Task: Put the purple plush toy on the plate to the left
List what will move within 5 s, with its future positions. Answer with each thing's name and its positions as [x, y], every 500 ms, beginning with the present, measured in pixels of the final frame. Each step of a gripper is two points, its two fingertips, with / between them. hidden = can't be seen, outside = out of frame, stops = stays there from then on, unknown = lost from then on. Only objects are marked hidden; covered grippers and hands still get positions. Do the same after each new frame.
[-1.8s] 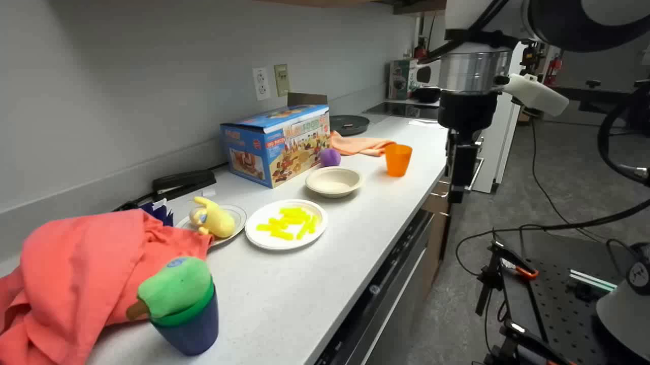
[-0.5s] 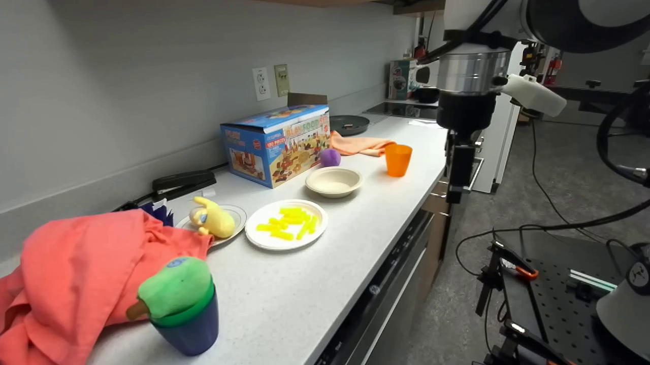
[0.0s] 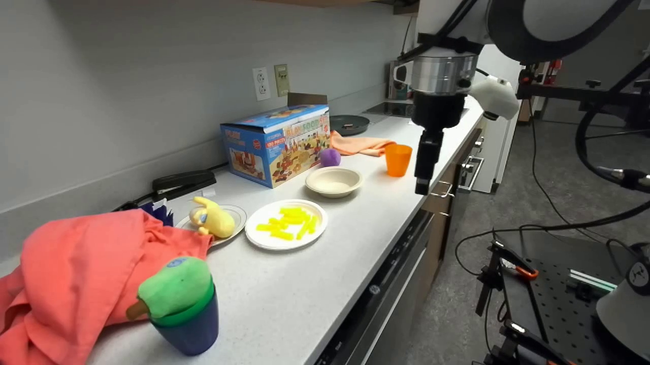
gripper: [427, 169]/[421, 192] [389, 146]/[372, 163] [365, 128]/[342, 138] [361, 129]/[336, 136] [361, 129]/[336, 137] [363, 130]/[338, 136] [350, 139]/[324, 142] [339, 147]/[313, 149] [336, 156]/[316, 160] [330, 159]/[322, 161] [322, 153]/[317, 154]

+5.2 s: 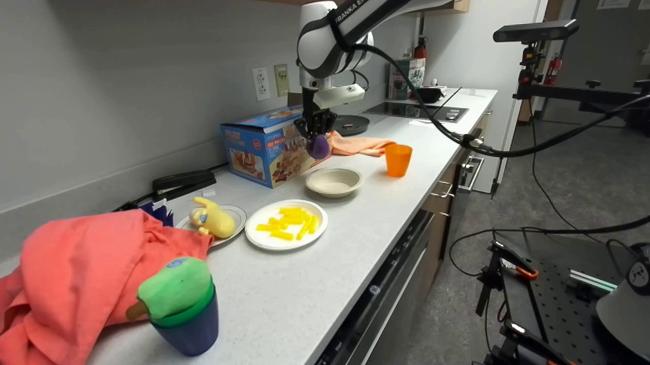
purple plush toy: [318, 147] [313, 152] [310, 167] [297, 180] [285, 193] [279, 196] [277, 201] stops
gripper: [319, 146]/[314, 148] [313, 150]/[308, 152] [312, 168]/[308, 172] [298, 180]/[294, 183] [283, 193]/[280, 197] [279, 194]/[273, 203] [277, 185]/[269, 202] [273, 179]/[270, 197] [262, 176]/[256, 195] stops

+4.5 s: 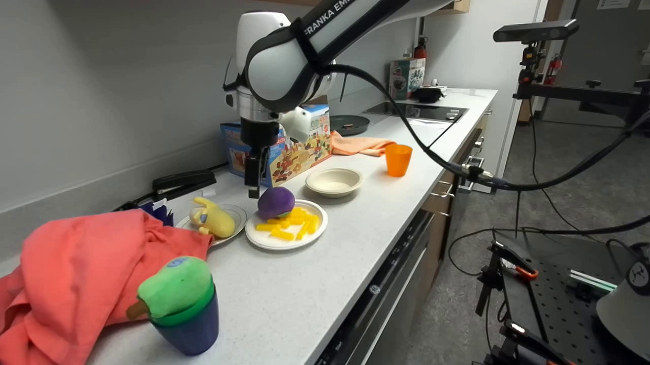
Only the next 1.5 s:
gripper: [262, 176]/[255, 196] [264, 178]/[257, 198] [281, 174]/[281, 194] [315, 159]/[325, 178]

